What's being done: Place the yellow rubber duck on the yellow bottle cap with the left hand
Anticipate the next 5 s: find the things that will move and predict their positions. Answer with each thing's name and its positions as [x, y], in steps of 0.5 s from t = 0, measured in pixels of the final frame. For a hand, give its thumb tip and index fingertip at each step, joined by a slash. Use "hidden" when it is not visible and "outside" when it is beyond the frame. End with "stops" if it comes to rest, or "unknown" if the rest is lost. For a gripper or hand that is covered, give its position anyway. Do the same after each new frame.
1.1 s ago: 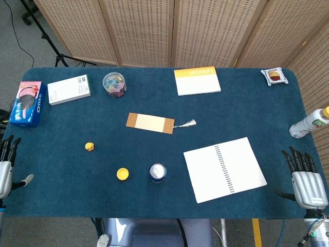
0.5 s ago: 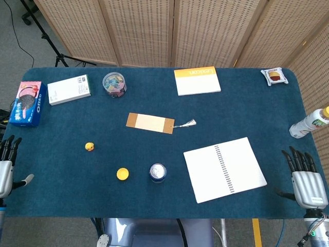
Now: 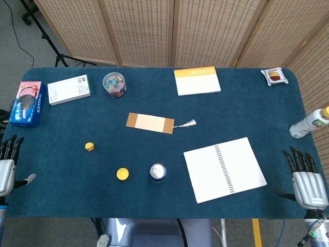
yellow rubber duck: [89, 147] [89, 147] [89, 147] [89, 147] [89, 147] [89, 147] [89, 147] [89, 147] [90, 146] [96, 144] [110, 148]
left robot hand: [35, 174]/[24, 138] [48, 164]/[45, 138] [64, 153]/[65, 132] [79, 152]/[80, 136] [83, 151]/[84, 138] [86, 151]/[87, 139] [88, 150]/[89, 139] [90, 150]/[90, 142] [90, 150]/[90, 142] [96, 148]/[97, 140] [110, 152]/[112, 144]
right robot hand: [276, 190]/[283, 151] [275, 190]/[282, 151] [274, 188]/[282, 151] [275, 188]/[284, 150] [277, 188]/[286, 150] [277, 189]/[286, 150] [277, 190]/[286, 150] [276, 189]/[285, 150] [276, 190]/[285, 150] [277, 190]/[287, 151] [278, 194]/[289, 154]

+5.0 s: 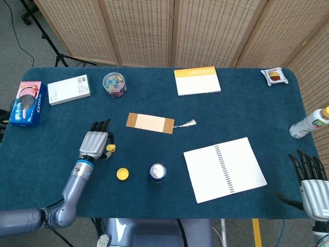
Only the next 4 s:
yellow rubber duck: [111, 148] [122, 152] [128, 158] [130, 169] [123, 172] stops
left robot hand: [111, 152]/[113, 144] [122, 156]/[124, 148] [127, 162]/[130, 154] [128, 173]/[132, 165] [121, 176]/[126, 168] [119, 177]/[124, 168] [116, 175]/[122, 161] [95, 161]/[97, 141] [54, 156]/[49, 132]
right robot hand: [278, 194]/[289, 154] [280, 197]/[292, 158] [283, 200]/[296, 161] [284, 202]/[298, 162] [284, 201]/[298, 162] [284, 201]/[299, 162] [284, 200]/[298, 161] [282, 199]/[296, 161] [279, 199]/[290, 160]

